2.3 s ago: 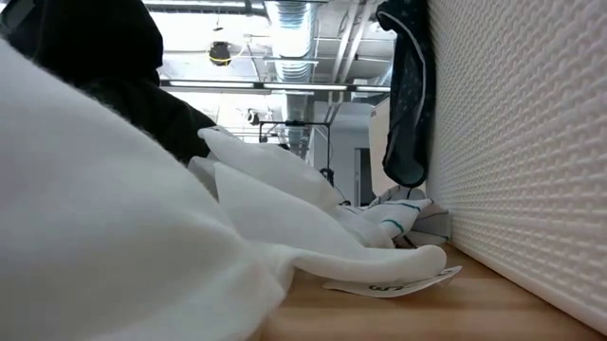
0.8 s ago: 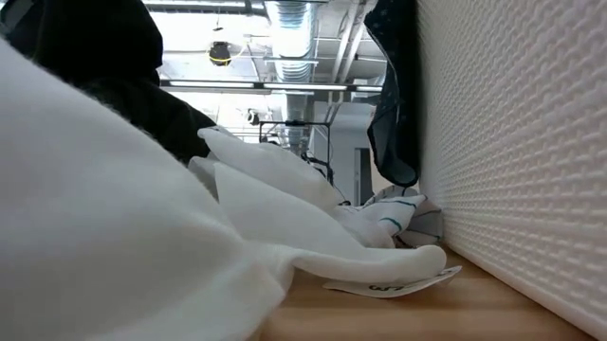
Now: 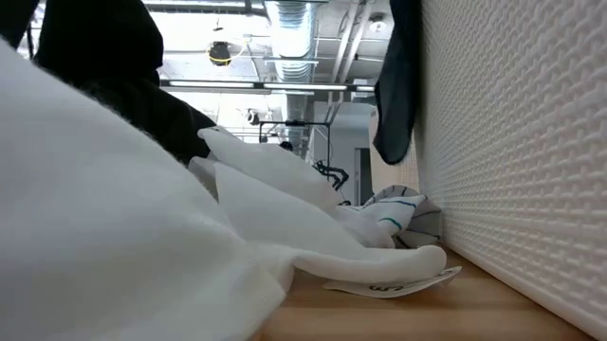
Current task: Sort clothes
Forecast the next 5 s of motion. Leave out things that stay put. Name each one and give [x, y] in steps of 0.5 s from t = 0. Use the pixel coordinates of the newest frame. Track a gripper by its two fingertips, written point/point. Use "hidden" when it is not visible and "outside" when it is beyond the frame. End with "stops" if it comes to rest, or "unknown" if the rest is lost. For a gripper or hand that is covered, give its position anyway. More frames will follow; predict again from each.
dark navy dotted sock: [398, 68] [392, 44] [393, 35] [399, 31] [416, 34] [424, 33] [411, 12] [416, 3] [421, 3] stops
white woven plastic basket: [516, 149] [516, 149] [516, 149] [517, 148] [524, 144] stops
left gripper: outside outside outside [395, 22]/[391, 15] [414, 38]/[412, 31] [425, 40]/[423, 33] outside outside outside outside outside

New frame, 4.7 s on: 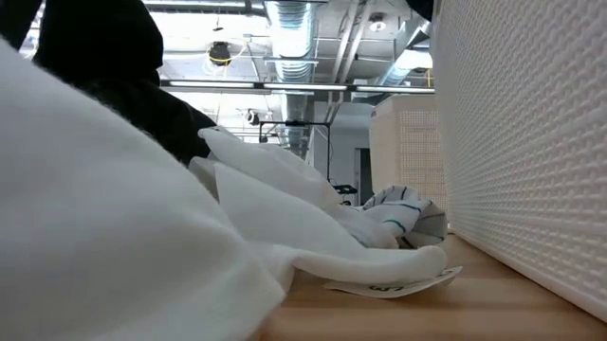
left gripper: outside outside outside outside outside outside outside [264, 27]/[268, 21] [257, 54]/[262, 48] [235, 66]/[240, 61] [206, 49]/[210, 45]

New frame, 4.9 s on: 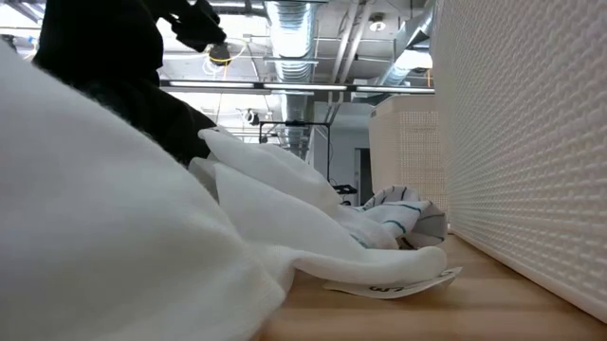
white striped sock: [385, 205] [385, 205] [385, 205] [385, 205] hidden [376, 186] [348, 111] [292, 15] hidden hidden hidden
left gripper: [200, 51]/[205, 46] [228, 43]/[232, 38] [278, 76]/[283, 70] [360, 162]/[366, 147] [377, 210]/[388, 196] [368, 194]/[376, 186] [338, 97]/[345, 91] outside outside outside outside

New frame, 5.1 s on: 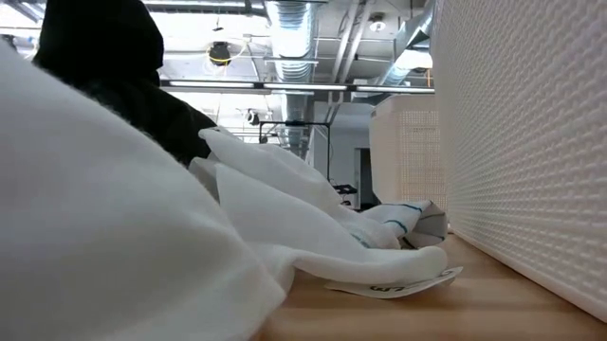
white cloth with label: [303, 216] [303, 216] [303, 216] [303, 216] [303, 216] [303, 216] [303, 216] [309, 219] [320, 222] [326, 218] [333, 215]
black garment: [121, 93] [121, 93] [121, 93] [121, 93] [121, 93] [121, 93] [122, 94] [130, 103] [144, 117] [152, 122] [160, 127]
left gripper: outside outside outside outside outside [158, 16]/[220, 28] [183, 54]/[252, 64] [198, 121]/[264, 120] [214, 167]/[270, 152] [241, 151]/[274, 141] [267, 135]/[278, 130]

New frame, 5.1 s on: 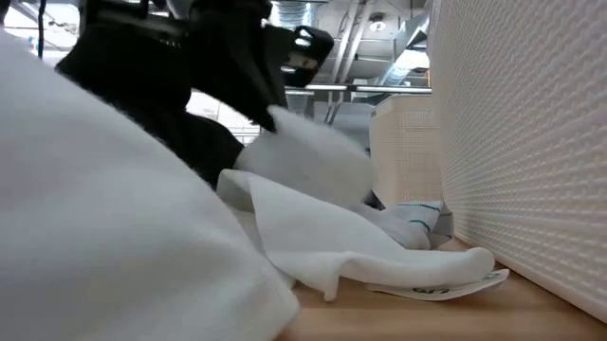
white sock with teal stripes: [404, 225] [404, 225] [377, 224] stops
white cloth with label: [334, 214] [327, 170] [283, 76] [259, 56] [248, 43] [262, 43] [294, 43] [343, 30] [389, 43] [393, 104] hidden
left gripper: [272, 132]/[279, 128] [301, 27]/[306, 21] outside outside outside outside outside outside outside [303, 76]/[306, 69] [323, 93]/[327, 87]
right gripper: outside outside outside outside [288, 13]/[287, 1] [282, 5]/[282, 1] outside outside [408, 9]/[411, 6] [405, 18]/[410, 4] outside

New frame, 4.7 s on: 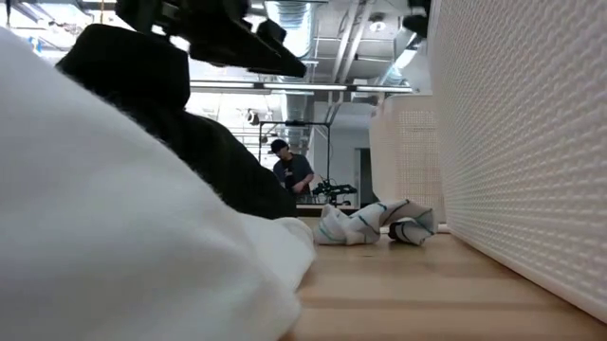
white sock with teal stripes: [377, 224] [377, 224] [377, 224] [379, 226] [378, 213] [376, 195] [352, 133] [313, 39] [295, 2] stops
white cloth with label: [391, 133] hidden hidden [403, 219] stops
black garment: [161, 128] [161, 128] [166, 129] [174, 133] [173, 132] [169, 130] stops
left gripper: [303, 76]/[306, 69] [337, 105]/[340, 99] [348, 172]/[364, 169] [359, 232]/[375, 221] [361, 221]/[374, 211] [362, 194]/[370, 187] outside outside outside outside outside

